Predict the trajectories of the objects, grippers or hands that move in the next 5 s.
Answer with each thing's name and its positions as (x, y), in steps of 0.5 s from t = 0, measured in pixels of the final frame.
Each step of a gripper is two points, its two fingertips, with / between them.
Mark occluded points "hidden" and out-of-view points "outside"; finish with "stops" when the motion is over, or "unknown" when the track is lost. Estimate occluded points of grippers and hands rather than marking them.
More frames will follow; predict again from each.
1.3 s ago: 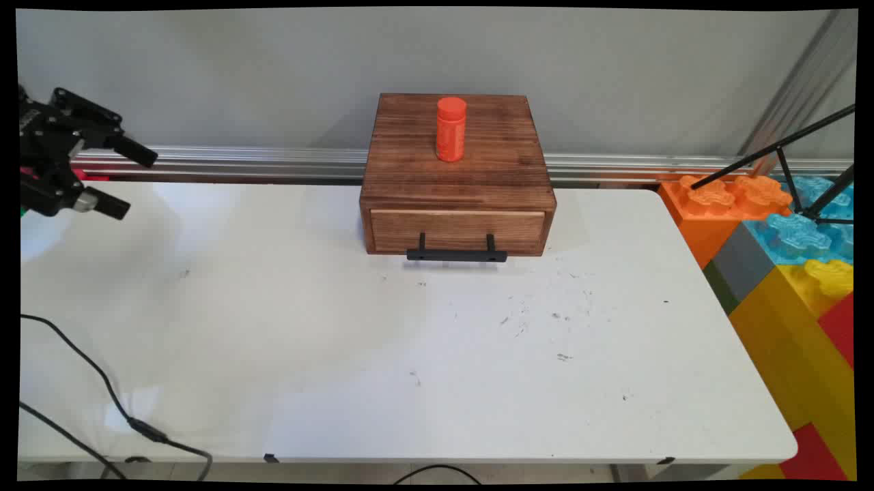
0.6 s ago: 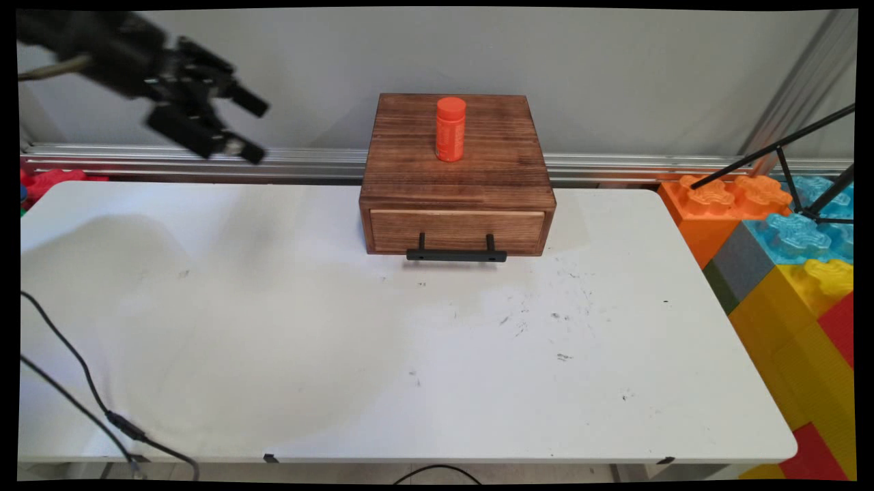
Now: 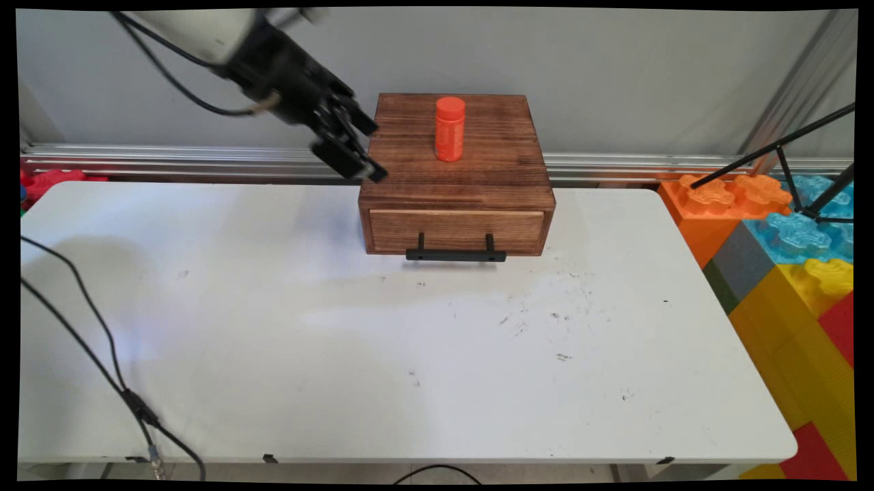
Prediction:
wooden drawer with black handle: (456, 229) (456, 229) (456, 229) (456, 229) (456, 229) (456, 231) (456, 235) (457, 240) (458, 247) (459, 255) (460, 263)
black robot gripper: (374, 131)/(384, 176) (410, 176)/(417, 221) (437, 213)/(442, 258) (447, 236)/(451, 280) (450, 248)/(453, 291) (450, 255)/(453, 299) (448, 263)/(451, 310) (446, 272)/(449, 321) (445, 286)/(447, 338) (446, 303)/(448, 358) (450, 321)/(453, 379)

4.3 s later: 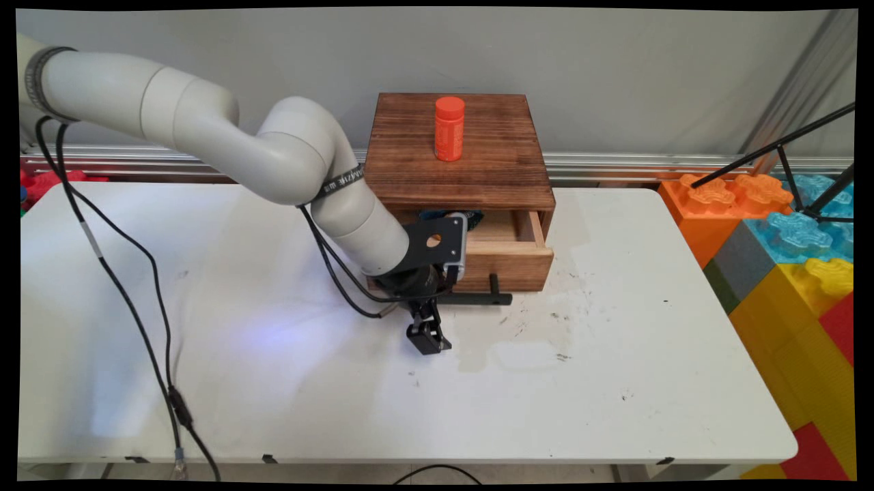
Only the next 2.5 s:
wooden drawer with black handle: (459, 251) (460, 259) (460, 267) (462, 278) (463, 288) (464, 295)
small blue box: (449, 207) (449, 219) (449, 231) (448, 244) (448, 257) (449, 266)
yellow and green snack packet: (451, 224) (451, 237) (451, 250) (451, 264) (452, 279) (452, 289)
black robot gripper: (444, 295)/(445, 348) (448, 313)/(450, 369) (453, 331)/(455, 391) (457, 352)/(460, 414) (457, 373)/(460, 438) (455, 387)/(457, 456)

